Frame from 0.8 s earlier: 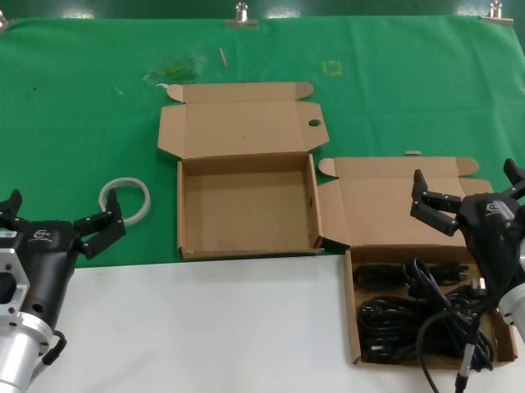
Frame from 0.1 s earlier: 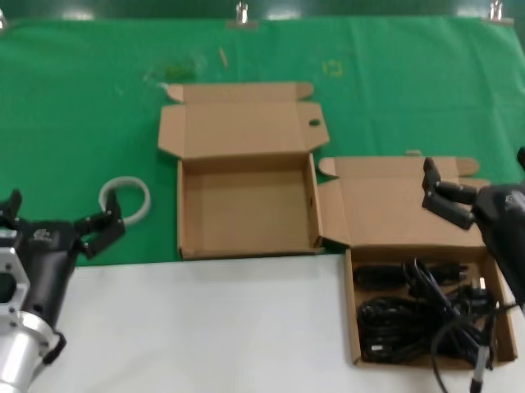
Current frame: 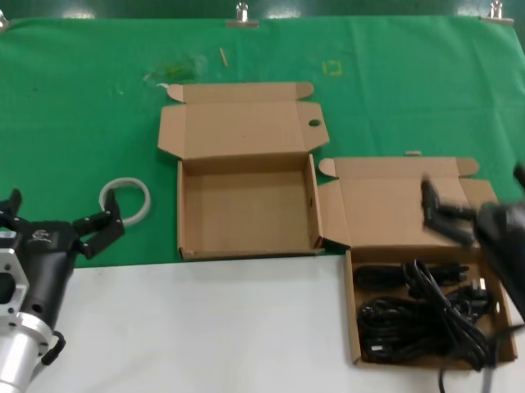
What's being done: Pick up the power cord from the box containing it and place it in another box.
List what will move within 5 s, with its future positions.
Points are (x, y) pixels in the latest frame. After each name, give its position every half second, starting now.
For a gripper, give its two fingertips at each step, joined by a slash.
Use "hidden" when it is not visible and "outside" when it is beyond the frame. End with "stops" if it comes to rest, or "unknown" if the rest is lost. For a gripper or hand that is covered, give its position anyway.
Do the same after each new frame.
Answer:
bundled black power cord: (449, 314) (449, 314) (449, 314) (448, 312) (449, 307) (422, 285) (350, 232) (278, 180) (272, 203) (275, 210) (275, 210)
robot's left gripper: (25, 192)/(114, 192) (33, 189)/(109, 189) (49, 184)/(97, 184) (66, 181)/(83, 181) (71, 180)/(78, 180) (72, 180)/(77, 180) (72, 180)/(77, 180) (72, 180)/(77, 180) (72, 180)/(77, 180) (70, 180)/(78, 180) (59, 182)/(89, 182)
robot's right gripper: (424, 184)/(513, 172) (427, 316)/(505, 288) (420, 329)/(486, 298) (417, 323)/(461, 300) (426, 310)/(448, 299) (440, 292)/(451, 287) (373, 196)/(385, 190) (266, 178)/(275, 170) (255, 201)/(266, 190) (280, 149)/(315, 127) (292, 155)/(349, 126)

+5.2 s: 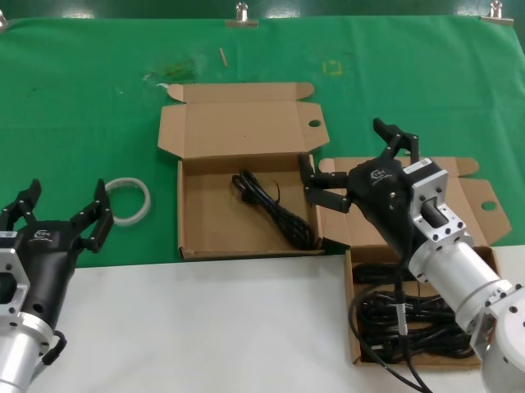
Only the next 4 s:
robot's left gripper: (52, 183)/(95, 183) (34, 188)/(108, 189) (28, 191)/(112, 191) (24, 193)/(115, 193) stops
robot's right gripper: (300, 157)/(366, 126) (326, 160)/(404, 132) (359, 163)/(440, 143) (396, 170)/(480, 157) (414, 175)/(500, 166) stops

